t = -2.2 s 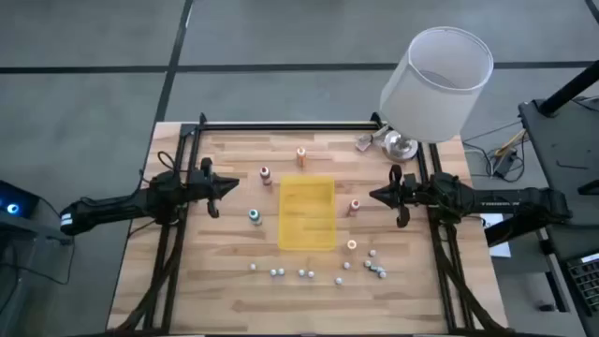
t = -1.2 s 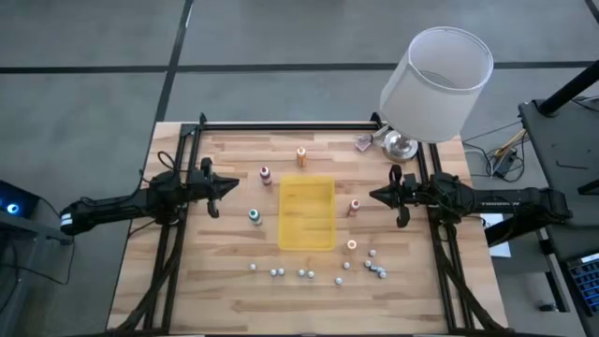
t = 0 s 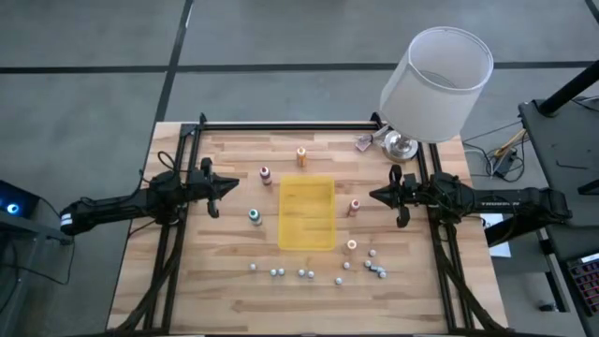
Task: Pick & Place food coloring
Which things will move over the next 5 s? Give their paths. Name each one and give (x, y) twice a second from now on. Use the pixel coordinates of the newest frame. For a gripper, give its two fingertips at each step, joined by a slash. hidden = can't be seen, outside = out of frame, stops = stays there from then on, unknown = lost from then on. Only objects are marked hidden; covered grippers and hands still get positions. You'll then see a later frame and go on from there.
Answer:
robot's right gripper: (369, 194)/(369, 194) (369, 194)/(369, 194) (369, 193)/(369, 193) (369, 193)/(369, 193) (370, 192)/(370, 192) (374, 187)/(374, 187) (383, 172)/(383, 172) (368, 165)/(368, 165) (360, 153)/(360, 153) (352, 153)/(352, 153) (346, 159)/(346, 158)

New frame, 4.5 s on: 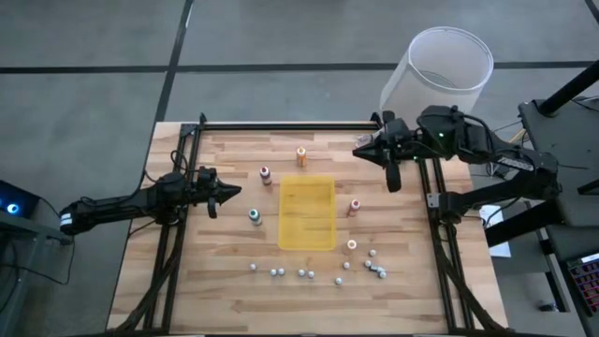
robot's right gripper: (352, 153)/(352, 153) (346, 159)/(346, 158) (347, 165)/(347, 165) (342, 183)/(342, 183) (345, 188)/(345, 188) (349, 192)/(349, 192) (353, 197)/(353, 197) (353, 204)/(353, 194) (358, 206)/(356, 194) (357, 209)/(356, 197) (356, 211)/(355, 199)

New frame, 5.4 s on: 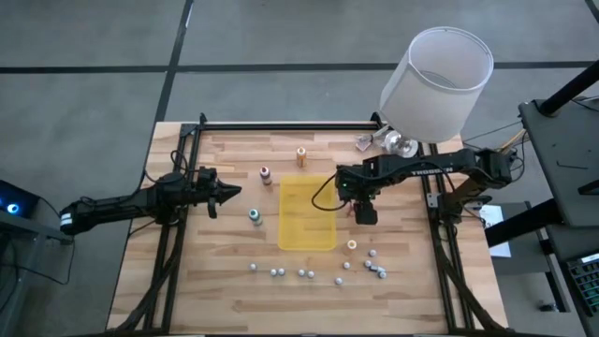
red food coloring bottle: (352, 208) (351, 205) (349, 202) (336, 195) (323, 189) (315, 188) hidden hidden hidden hidden hidden
robot's right gripper: (355, 209)/(354, 199) (355, 207)/(355, 202) (351, 201)/(350, 195) (339, 193)/(339, 187) (325, 188)/(325, 182) (318, 187)/(317, 181) (312, 182)/(311, 176) (313, 180)/(312, 175) (312, 182)/(312, 177) (312, 184)/(312, 176) (312, 183)/(313, 171)

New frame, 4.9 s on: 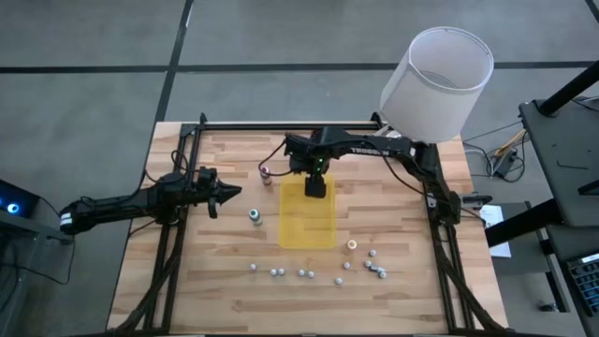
robot's right gripper: (311, 184)/(312, 173) (318, 181)/(318, 169) (320, 183)/(320, 172) (324, 180)/(324, 180) (340, 190)/(340, 190) (355, 210)/(355, 210) (359, 230)/(359, 230) (363, 235)/(363, 235) (362, 239)/(362, 239) (356, 242)/(356, 242) (356, 249)/(351, 241)

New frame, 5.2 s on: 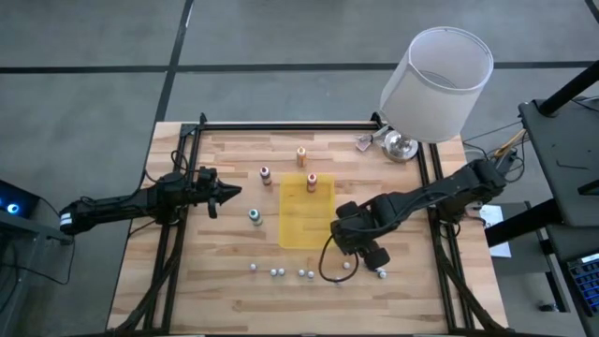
robot's right gripper: (356, 250)/(350, 239) (355, 252)/(348, 240) (355, 251)/(348, 240) (353, 249)/(350, 243) (355, 247)/(351, 241) (354, 231)/(351, 225) (350, 214)/(347, 208) (345, 197)/(343, 191) (330, 178)/(331, 173) stops

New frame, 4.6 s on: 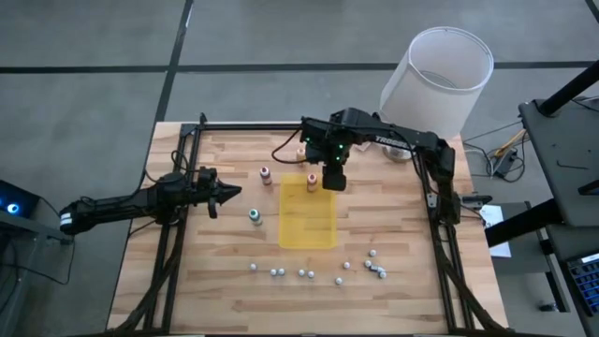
robot's right gripper: (329, 175)/(329, 169) (327, 177)/(327, 171) (326, 178)/(326, 173) (323, 178)/(324, 173) (323, 179)/(324, 174) (323, 180)/(324, 174) (325, 180)/(326, 171) (323, 186)/(324, 176) (313, 196)/(314, 187) (310, 206)/(311, 196) (310, 220)/(309, 210)

